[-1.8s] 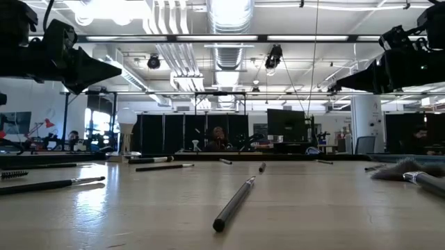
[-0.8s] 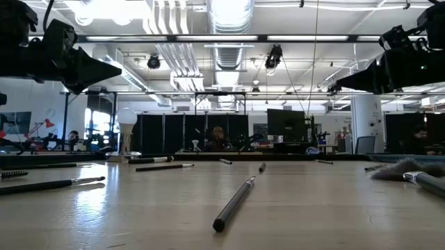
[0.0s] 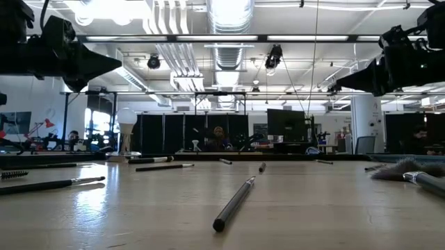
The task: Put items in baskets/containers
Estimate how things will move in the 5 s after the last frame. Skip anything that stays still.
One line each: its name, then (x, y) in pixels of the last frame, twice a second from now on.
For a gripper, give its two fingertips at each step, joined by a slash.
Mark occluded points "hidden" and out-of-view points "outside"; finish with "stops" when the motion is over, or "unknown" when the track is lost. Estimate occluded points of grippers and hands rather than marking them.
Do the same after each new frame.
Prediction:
small thin black makeup brush: (324, 162) (324, 162) (324, 162) (324, 162) (324, 162) (324, 162) (324, 162) (317, 154) (333, 120) (355, 80) (378, 40)
robot's right gripper: (336, 83)/(336, 83) (335, 60)/(335, 60) (315, 96)/(315, 96) (312, 133)/(312, 133) (310, 145)/(317, 145) (311, 155)/(318, 155) (314, 165)/(318, 165) (308, 155)/(309, 155) (301, 123)/(302, 123) (317, 65)/(318, 66) (351, 35)/(352, 36)

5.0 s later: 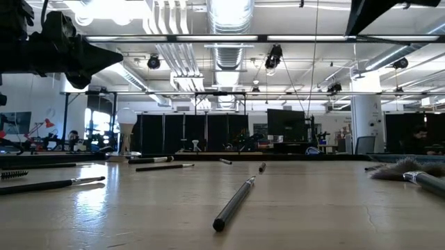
robot's left gripper: (123, 66)/(123, 66) (123, 66)/(123, 66) (123, 65)/(123, 65) (123, 65)/(123, 65) (123, 65)/(123, 65) (123, 65)/(123, 65) (123, 65)/(123, 65) (126, 71)/(126, 71) (137, 91)/(137, 91) (159, 113)/(159, 113) (178, 105)/(179, 105)
robot's right gripper: (351, 35)/(352, 36) (380, 22)/(381, 22) (441, 34)/(442, 35) outside outside outside outside (314, 51)/(314, 51) (279, 76)/(279, 76) (272, 99)/(272, 99) (264, 82)/(264, 82)

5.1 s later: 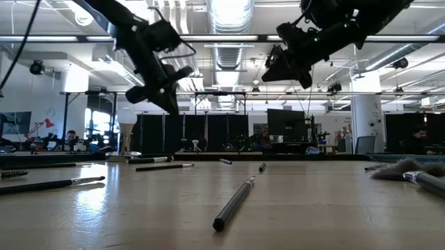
thick black brush with silver ferrule: (151, 160) (151, 160) (151, 160) (151, 159) (180, 115) (220, 45) (238, 9) (238, 2) hidden hidden (386, 1)
robot's left gripper: (174, 112)/(176, 111) (164, 133)/(172, 133) (161, 152)/(169, 152) (165, 158)/(168, 158) (183, 119)/(183, 119) (229, 18)/(230, 18) outside outside outside outside (232, 5)/outside
robot's right gripper: (262, 78)/(262, 78) (260, 73)/(260, 73) (258, 68)/(258, 68) (258, 68)/(258, 68) (264, 47)/(264, 47) (271, 22)/(271, 22) outside outside outside outside outside

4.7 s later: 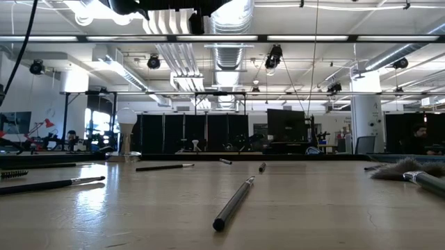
thick black brush with silver ferrule: hidden (386, 1) (432, 14) hidden hidden hidden hidden hidden hidden hidden hidden
robot's left gripper: outside (232, 10)/(233, 3) (231, 14)/(233, 7) (231, 17)/(232, 10) (231, 17)/(232, 10) (230, 35)/(231, 30) (224, 54)/(224, 54) (215, 72)/(215, 72) (163, 84)/(163, 84) (54, 118)/(54, 118) (24, 149)/(38, 147)
robot's right gripper: outside (388, 2)/(388, 5) outside outside outside outside outside (305, 15)/(305, 15) (283, 34)/(283, 34) (278, 43)/(278, 43) (280, 39)/(280, 39)

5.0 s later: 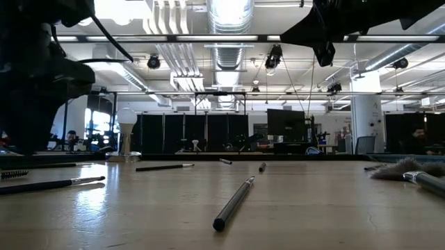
black spoolie brush: (11, 175) (11, 175) (7, 174) (63, 110) (211, 53) (264, 36) (268, 34) (292, 19) hidden hidden hidden
robot's left gripper: (24, 149)/(38, 147) (15, 170)/(27, 170) (9, 175)/(9, 175) (117, 89)/(117, 89) (210, 34)/(210, 34) (254, 6)/(254, 6) (257, 0)/(257, 0) (253, 15)/(254, 13) (251, 23)/(252, 18) (251, 30)/(252, 24) (251, 31)/(252, 26)
robot's right gripper: (280, 39)/(280, 39) (280, 39)/(280, 39) (280, 39)/(280, 39) (280, 37)/(280, 37) (276, 15)/(276, 15) (268, 12)/(270, 22) (251, 11)/(256, 20) (275, 13)/(275, 13) (347, 6)/(347, 7) outside outside

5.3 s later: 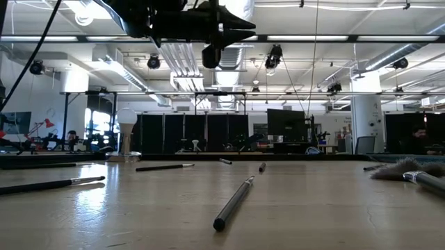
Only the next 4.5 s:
robot's left gripper: (251, 32)/(251, 27) (250, 36)/(251, 31) (234, 50)/(235, 45) (217, 67)/(217, 66) (191, 97)/(191, 97) (177, 104)/(177, 104) (177, 104)/(177, 104) (177, 104)/(177, 104) (182, 94)/(182, 93) (184, 91)/(187, 83)
robot's right gripper: outside outside outside (364, 30)/(364, 30) (361, 87)/(363, 89) (399, 137)/(406, 146) (402, 170)/(405, 176) (392, 155)/(392, 155) (328, 80)/(328, 80) (367, 91)/(367, 96)

